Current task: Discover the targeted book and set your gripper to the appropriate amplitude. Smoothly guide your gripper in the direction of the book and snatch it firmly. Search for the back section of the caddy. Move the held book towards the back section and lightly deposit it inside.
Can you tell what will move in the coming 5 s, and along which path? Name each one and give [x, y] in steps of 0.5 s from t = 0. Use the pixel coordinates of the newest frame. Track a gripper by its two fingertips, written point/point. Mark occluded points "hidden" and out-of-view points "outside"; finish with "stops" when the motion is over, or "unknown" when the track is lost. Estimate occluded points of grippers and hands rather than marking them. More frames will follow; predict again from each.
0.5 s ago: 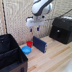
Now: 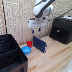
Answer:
dark blue book: [40, 44] [40, 44] [40, 44] [40, 44] [41, 44] [41, 40] [42, 33] [43, 28] [41, 26] [40, 25] [37, 23]
gripper: [39, 31]/[34, 32] [41, 33]/[36, 34] [41, 38]/[36, 39] [41, 41]/[37, 42] [40, 41]/[38, 42] [41, 38]/[39, 38] [42, 31]/[40, 31] [43, 24]/[40, 24] [44, 21]/[42, 21] [44, 20]/[41, 20] [40, 20]/[38, 20]

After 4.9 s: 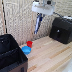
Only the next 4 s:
dark blue book: [38, 23] [32, 23] [26, 24] [20, 24] [12, 24] [10, 27] [7, 30] [4, 32] [2, 31]
black and brown fabric caddy: [10, 56] [10, 56] [10, 56] [10, 56] [10, 56] [10, 56] [10, 55] [9, 55] [9, 55]
gripper: [41, 21]/[38, 20] [37, 20]/[35, 20] [31, 20]/[29, 19] [24, 21]/[22, 19] [16, 21]/[15, 19] [10, 24]/[8, 22] [7, 30]/[6, 28] [4, 30]/[3, 28] outside

